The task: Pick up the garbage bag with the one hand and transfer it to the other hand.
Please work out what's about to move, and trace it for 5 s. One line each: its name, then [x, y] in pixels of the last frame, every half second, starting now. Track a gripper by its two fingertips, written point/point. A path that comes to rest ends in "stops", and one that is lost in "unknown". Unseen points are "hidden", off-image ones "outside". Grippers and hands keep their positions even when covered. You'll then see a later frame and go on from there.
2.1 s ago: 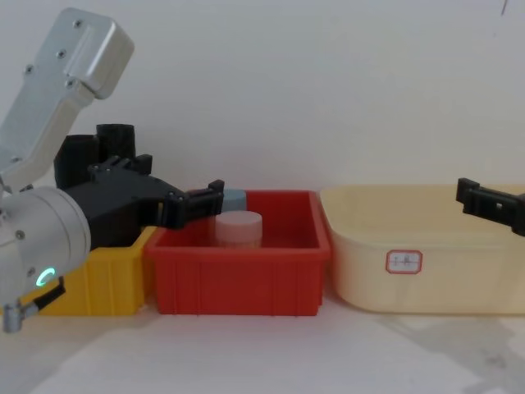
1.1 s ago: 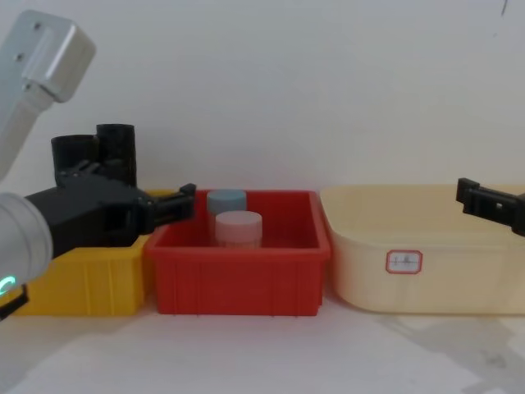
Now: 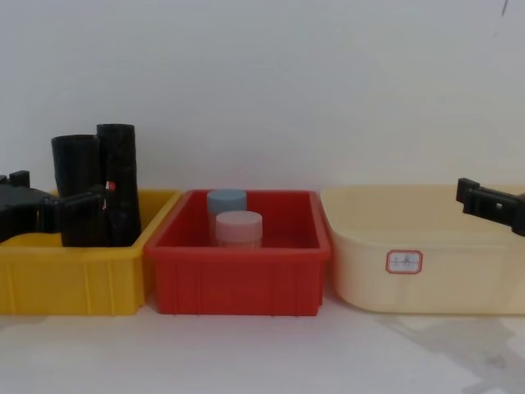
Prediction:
black garbage bag roll: [83, 215] [83, 215] [83, 215] [83, 215] [83, 214] [90, 200] [120, 163] [178, 122] [248, 97] [297, 90] [306, 94]
left gripper: [98, 201]/[21, 182] [95, 188]/[21, 175] [103, 181]/[32, 170] [110, 182]/[46, 170] [108, 180]/[56, 170] [108, 162]/[68, 156] [139, 121]/[98, 115] [198, 78]/[158, 74] [266, 43]/[232, 43] [316, 30]/[282, 34] [325, 34]/[292, 37]
right gripper: [464, 191]/[523, 181] [464, 191]/[523, 181] [464, 191]/[523, 181] [464, 191]/[523, 181] [464, 191]/[523, 181] [464, 191]/[523, 181] [464, 191]/[523, 181] [464, 191]/[523, 180] [463, 191]/[523, 180] [454, 186]/[523, 176] [437, 182]/[506, 170]

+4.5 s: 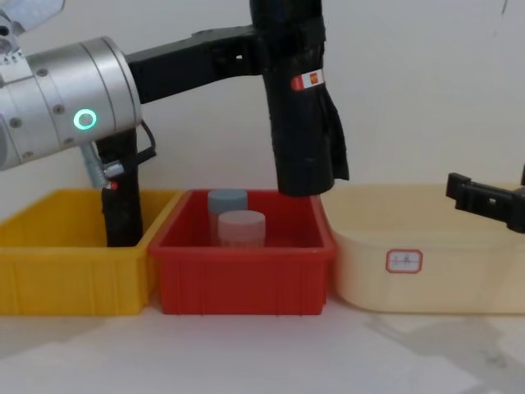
black garbage bag roll: [297, 90] [306, 94] [312, 97] stops
left gripper: [316, 30]/[282, 34] [325, 34]/[292, 37] [330, 36]/[296, 39] stops
right gripper: [454, 186]/[523, 176] [437, 182]/[506, 170] [411, 176]/[473, 159] [383, 166]/[437, 145] [351, 173]/[401, 144] [317, 185]/[365, 151] [305, 187]/[354, 154] [291, 189]/[343, 157] [288, 182]/[339, 152] [295, 175]/[332, 155] [297, 176]/[329, 159]

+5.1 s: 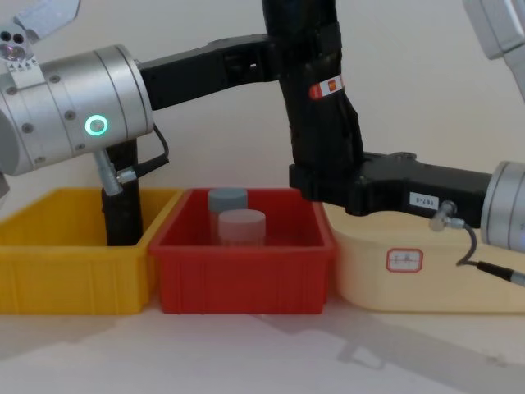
black garbage bag roll: [315, 98] [330, 85] [365, 68] [468, 181] [520, 233] [523, 230] [523, 230] [523, 230] [523, 230] [523, 230] hidden
left gripper: [332, 36]/[298, 39] [344, 35]/[290, 38] [349, 35]/[287, 36] [349, 34]/[287, 36] [349, 34]/[287, 36] [349, 34]/[287, 36] [344, 36]/[282, 37] [303, 42]/[240, 42] [227, 48]/[161, 46] [154, 51]/[84, 46] [123, 49]/[50, 44]
right gripper: [297, 176]/[328, 159] [312, 163]/[342, 148] [352, 146]/[384, 134] [406, 152]/[440, 143] [440, 162]/[475, 155] [427, 167]/[467, 159] [373, 170]/[421, 155] [316, 171]/[368, 151] [286, 172]/[338, 154] [272, 181]/[322, 164] [271, 209]/[319, 187]

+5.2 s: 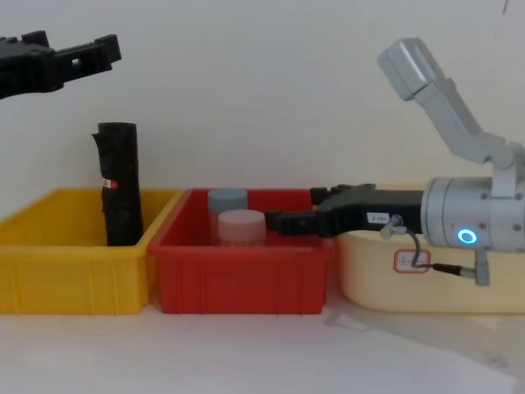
toothpick jar with pink lid: [242, 251] [242, 251] [242, 251] [242, 251] [242, 251] [242, 251] [241, 252] [262, 205] [289, 146] [317, 131] [349, 182]
right gripper: [271, 221]/[317, 196] [251, 222]/[296, 197] [238, 220]/[281, 196] [229, 224]/[270, 198] [221, 228]/[260, 202] [217, 227]/[254, 203] [221, 228]/[249, 207] [245, 178]/[274, 162] [274, 116]/[306, 104] [307, 92]/[343, 82] [346, 125]/[389, 113]

